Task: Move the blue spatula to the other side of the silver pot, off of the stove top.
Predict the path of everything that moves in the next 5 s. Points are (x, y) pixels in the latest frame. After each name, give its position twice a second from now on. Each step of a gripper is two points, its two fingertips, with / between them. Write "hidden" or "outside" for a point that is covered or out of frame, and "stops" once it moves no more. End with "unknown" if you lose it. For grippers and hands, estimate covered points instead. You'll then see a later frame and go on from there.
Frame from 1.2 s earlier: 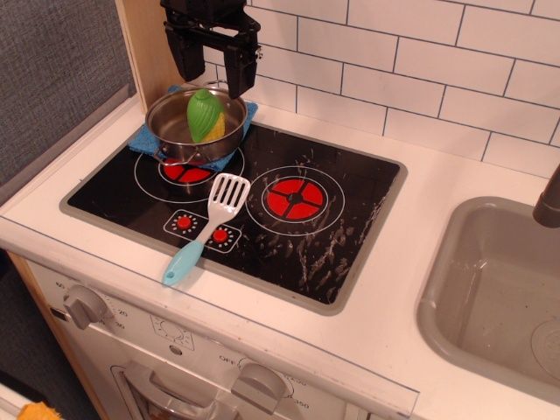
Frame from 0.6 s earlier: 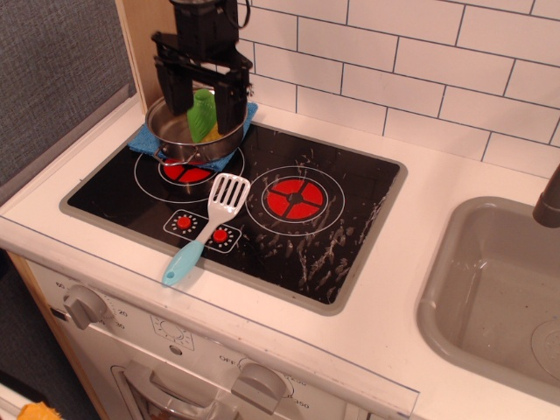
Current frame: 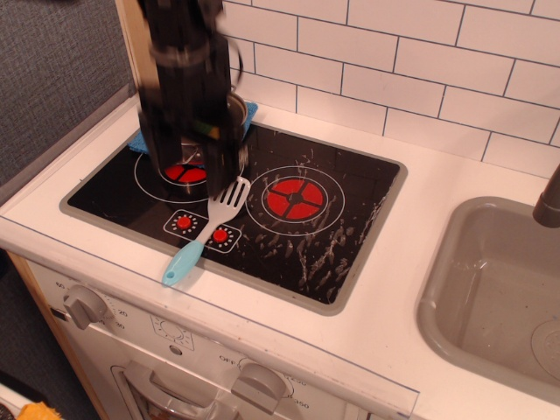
white spatula with blue handle: (208, 228) (208, 228) (208, 228) (208, 227) (204, 224) (198, 193) (136, 177) (98, 175) (92, 179) (92, 185) (92, 188)
black robot gripper: (166, 172)/(219, 194) (172, 236)/(220, 265) (159, 250)/(208, 280) (145, 258)/(191, 283) (150, 267)/(177, 279) (138, 236)/(167, 250) (80, 222)/(108, 234) (47, 220)/(75, 229) (41, 219)/(74, 229) (37, 210)/(83, 227) (35, 205)/(88, 226)

